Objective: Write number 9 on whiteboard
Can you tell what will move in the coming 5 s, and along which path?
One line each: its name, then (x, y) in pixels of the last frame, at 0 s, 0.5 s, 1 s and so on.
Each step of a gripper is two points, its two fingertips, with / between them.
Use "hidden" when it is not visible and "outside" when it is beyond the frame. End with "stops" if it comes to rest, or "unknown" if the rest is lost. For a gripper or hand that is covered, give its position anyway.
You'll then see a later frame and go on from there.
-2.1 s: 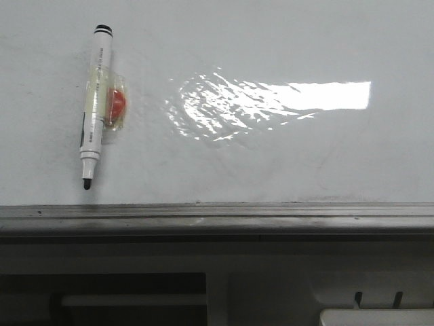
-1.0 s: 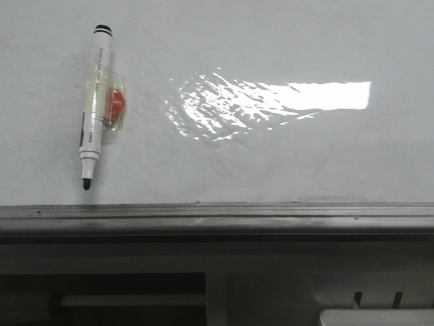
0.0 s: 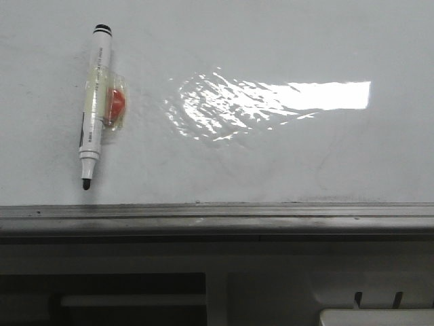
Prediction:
white marker with taped red magnet: (98, 105) (98, 105) (98, 105) (98, 105) (98, 105) (98, 105) (98, 105) (99, 104) (102, 104) (105, 103) (122, 99)
left gripper: outside outside outside outside outside outside (83, 123)/(78, 118) (106, 146)/(98, 139) (103, 147)/(95, 139) (101, 147)/(92, 139) (110, 150)/(100, 137)

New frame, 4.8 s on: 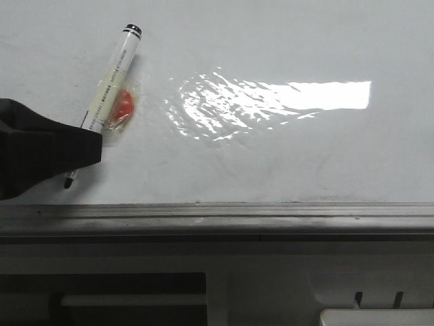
white marker with taped red magnet: (107, 103) (145, 94) (182, 86) (205, 83) (205, 88) (185, 52) (192, 15) (234, 0) (250, 23) (249, 36) (263, 40)
left gripper: (100, 148)/(90, 139) (125, 152)/(114, 133) (151, 155)/(138, 126) (163, 148)/(147, 111) (155, 124)/(135, 82) outside outside outside outside outside outside
right gripper: outside outside outside (248, 10)/(297, 23) (216, 35)/(268, 34) (197, 7)/(247, 7) outside outside outside (240, 14)/(272, 16) outside

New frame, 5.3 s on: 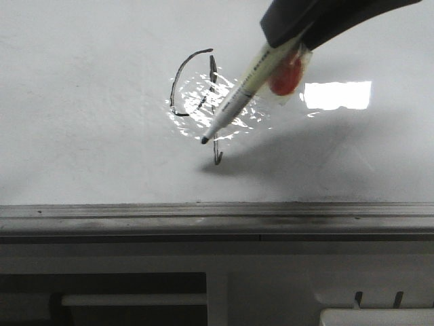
white marker with taped red magnet: (264, 69) (221, 86) (212, 79) (209, 71) (125, 65) (98, 95) (97, 104) (103, 108) (115, 109) stops
left gripper: outside (164, 111)/(130, 80) (206, 129)/(169, 99) (208, 128)/(174, 103) (131, 105)/(105, 71) (111, 124)/(94, 84) (111, 131)/(95, 90) (122, 129)/(100, 92) (139, 108)/(102, 69) outside outside
right gripper: (268, 35)/(304, 37) (229, 41)/(277, 45) (219, 32)/(270, 38) (214, 24)/(266, 32) (194, 8)/(261, 43) (190, 9)/(262, 50) (193, 15)/(266, 56) (196, 22)/(268, 62) (202, 27)/(274, 65) outside outside

